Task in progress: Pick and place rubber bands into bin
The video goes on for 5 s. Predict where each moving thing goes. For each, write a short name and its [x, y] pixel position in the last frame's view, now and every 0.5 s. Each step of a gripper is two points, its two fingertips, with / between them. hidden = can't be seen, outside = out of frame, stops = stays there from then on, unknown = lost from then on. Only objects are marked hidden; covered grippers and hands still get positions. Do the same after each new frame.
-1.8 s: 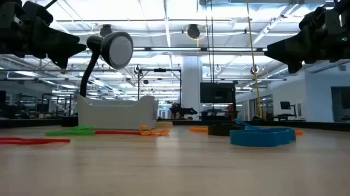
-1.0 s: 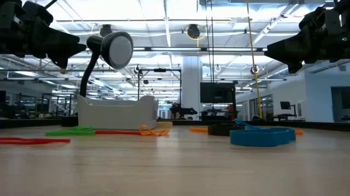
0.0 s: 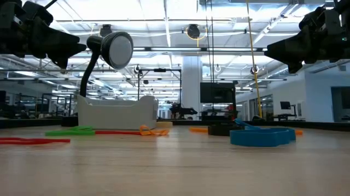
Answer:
robot's left gripper: [86, 47]/[79, 40] [86, 47]/[79, 40] [86, 47]/[79, 40] [86, 47]/[79, 40] [86, 47]/[79, 40] [86, 47]/[79, 40] [86, 47]/[79, 40] [86, 46]/[79, 39] [86, 47]/[79, 40] [84, 42]/[76, 34] [94, 43]/[87, 34]

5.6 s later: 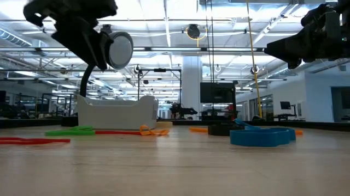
red rubber band: [117, 132] [117, 132] [117, 132] [117, 132] [120, 122] [121, 112] [119, 108] [118, 103] hidden hidden hidden
robot's left gripper: [107, 71]/[98, 68] [125, 105]/[120, 105] [123, 135]/[117, 138] [117, 139]/[115, 140] [122, 130]/[122, 130] [127, 55]/[127, 55] [122, 33]/[122, 33] [124, 75]/[124, 75] [121, 109]/[121, 109] [119, 114]/[119, 114] [119, 114]/[119, 115]

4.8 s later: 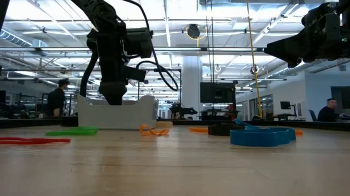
green rubber band: [82, 130] [82, 130] [82, 130] [82, 130] [82, 130] [82, 130] [82, 130] [83, 130] [92, 123] [102, 105] [110, 84]
robot's left gripper: [119, 114]/[119, 115] [119, 113]/[119, 116] [124, 94]/[124, 96] [122, 65]/[117, 61] [101, 82]/[91, 81] [90, 111]/[79, 112] [86, 126]/[74, 129] [81, 132]/[74, 134] [83, 130]/[82, 130] [113, 75]/[113, 75] [126, 36]/[126, 36]

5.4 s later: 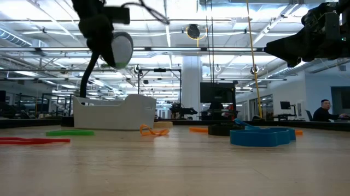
green rubber band: [116, 68] [109, 101] [110, 103] hidden hidden hidden hidden hidden hidden hidden hidden
robot's left gripper: [114, 67]/[114, 67] [109, 101]/[109, 102] [107, 106]/[107, 106] [107, 106]/[107, 106] [107, 106]/[107, 106] [126, 83]/[126, 83] [121, 60]/[120, 59] [122, 61]/[118, 57] [105, 67]/[100, 60] [80, 105]/[76, 103] [75, 128]/[72, 128]

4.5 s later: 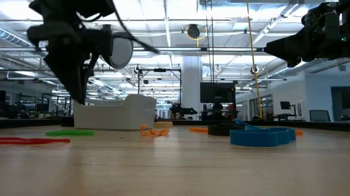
green rubber band: [70, 133] [70, 133] [70, 133] [70, 133] [77, 115] [104, 53] hidden hidden hidden hidden hidden
robot's left gripper: [81, 103]/[77, 100] [76, 127]/[72, 126] [69, 139]/[65, 140] [69, 139]/[68, 139] [87, 109]/[87, 109] [112, 37]/[112, 37] [118, 41]/[118, 41] [121, 85]/[121, 85] [120, 117]/[120, 117] [122, 119]/[122, 120] [121, 119]/[121, 120]

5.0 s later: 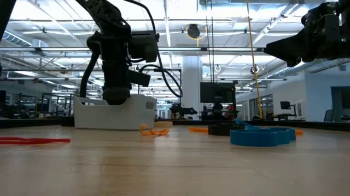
orange rubber band: [154, 131] [154, 131] [154, 131] [154, 131] [154, 131] [154, 131] [154, 131] [154, 131] [155, 131] [150, 98] [139, 17]
robot's left gripper: [121, 119]/[121, 120] [121, 118]/[121, 120] [122, 117]/[121, 121] [126, 97]/[127, 99] [133, 70]/[134, 66] [148, 58]/[146, 51] [152, 93]/[143, 95] [150, 127]/[143, 134] [149, 129]/[146, 133] [145, 94]/[145, 94] [135, 10]/[135, 10]

